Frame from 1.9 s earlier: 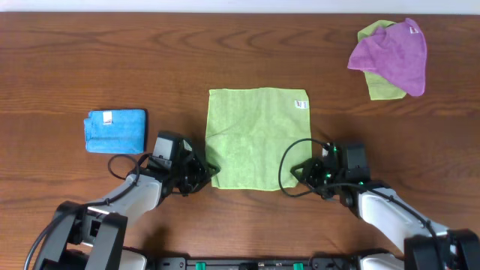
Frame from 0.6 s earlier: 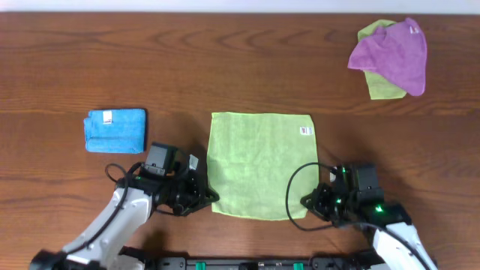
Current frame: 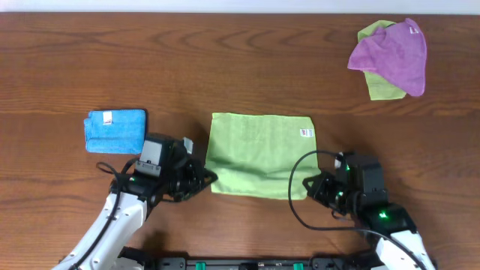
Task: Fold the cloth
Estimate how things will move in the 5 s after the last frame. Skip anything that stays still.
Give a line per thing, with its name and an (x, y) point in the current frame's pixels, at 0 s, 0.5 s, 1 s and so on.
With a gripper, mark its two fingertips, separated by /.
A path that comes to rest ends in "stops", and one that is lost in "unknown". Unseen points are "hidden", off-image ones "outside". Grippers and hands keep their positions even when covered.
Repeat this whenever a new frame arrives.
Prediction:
light green cloth: (262, 156) (261, 145) (261, 137) (262, 135) stops
robot's left gripper: (216, 177)/(216, 177) (217, 156)/(217, 156) (220, 125)/(221, 124) (218, 120)/(218, 120) (220, 119)/(220, 119) (206, 116)/(227, 100) (215, 107)/(222, 102) (230, 113)/(231, 113) (225, 127)/(226, 127) (219, 132)/(220, 132) (221, 134)/(222, 134)
robot's right gripper: (305, 181)/(305, 181) (303, 158)/(303, 158) (305, 137)/(305, 137) (305, 129)/(305, 129) (306, 125)/(308, 126) (303, 117)/(318, 127) (313, 135)/(329, 147) (309, 146)/(325, 164) (305, 144)/(320, 165) (295, 144)/(309, 164) (292, 136)/(307, 156)

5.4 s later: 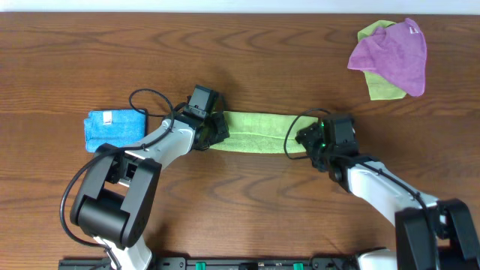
light green cloth: (263, 132) (260, 133) (258, 134) (253, 133) (244, 131) (238, 130) (235, 130) (233, 129) (233, 133) stops
robot's left gripper: (221, 134)/(222, 134) (221, 134)/(222, 134) (222, 134)/(222, 134) (223, 135)/(223, 134) (225, 137)/(226, 137) (210, 129)/(211, 129) (195, 120)/(196, 119) (169, 117)/(170, 116) (168, 116)/(169, 115) (166, 119)/(172, 115) (158, 125)/(185, 109)
robot's right gripper: (300, 132)/(313, 151) (304, 136)/(304, 136) (301, 129)/(301, 129) (279, 124)/(279, 124) (256, 115)/(256, 115) (251, 117)/(251, 117) (243, 116)/(243, 116) (220, 119)/(220, 119) (204, 120)/(228, 125) (200, 109)/(229, 115) (309, 115)/(347, 116)

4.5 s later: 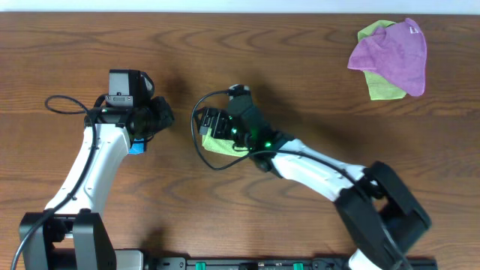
light green cloth: (233, 134) (233, 134) (233, 134) (233, 134) (233, 134) (233, 134) (233, 134) (234, 134) (234, 134) (232, 133) (217, 129)
robot's left gripper: (167, 118)/(171, 115) (157, 125)/(184, 109) (163, 139)/(191, 122) (162, 148)/(189, 130) (183, 141)/(202, 122) (200, 150)/(215, 127) (204, 153)/(216, 127) (211, 148)/(221, 123) (214, 142)/(217, 134) (216, 131)/(217, 131) (196, 119)/(197, 118)
robot's right gripper: (197, 112)/(226, 117) (304, 112)/(342, 113) (322, 167)/(359, 166) (330, 167)/(367, 170) (331, 174)/(367, 178) (330, 181)/(367, 186) stops

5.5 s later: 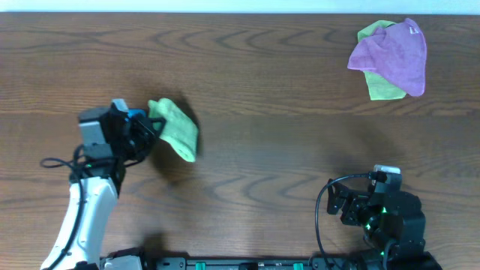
light green cloth: (175, 128) (138, 114) (120, 111) (110, 107) (105, 114) (102, 119) stops
robot's left gripper: (161, 120)/(161, 119) (124, 109)/(124, 109) (109, 109)/(109, 108) (92, 105)/(92, 104) (89, 114)/(90, 112) (78, 130)/(86, 111) (83, 135)/(95, 108) (97, 96)/(125, 82) (113, 106)/(150, 113) (130, 135)/(170, 151) (124, 172)/(163, 176)

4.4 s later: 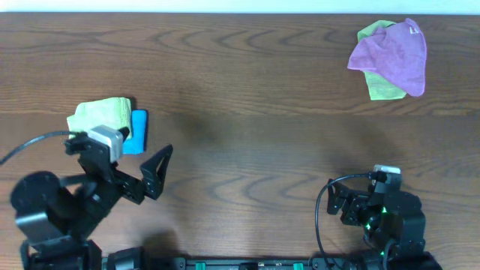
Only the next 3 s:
robot's left gripper: (130, 131)/(170, 147) (124, 168)/(163, 173) (122, 196)/(159, 195) (121, 199)/(159, 198) stops
robot's right gripper: (330, 181)/(367, 186) (330, 181)/(367, 186) (330, 181)/(367, 186) (330, 181)/(367, 186) (348, 187)/(388, 198) (338, 192)/(377, 192) (335, 192)/(374, 190)

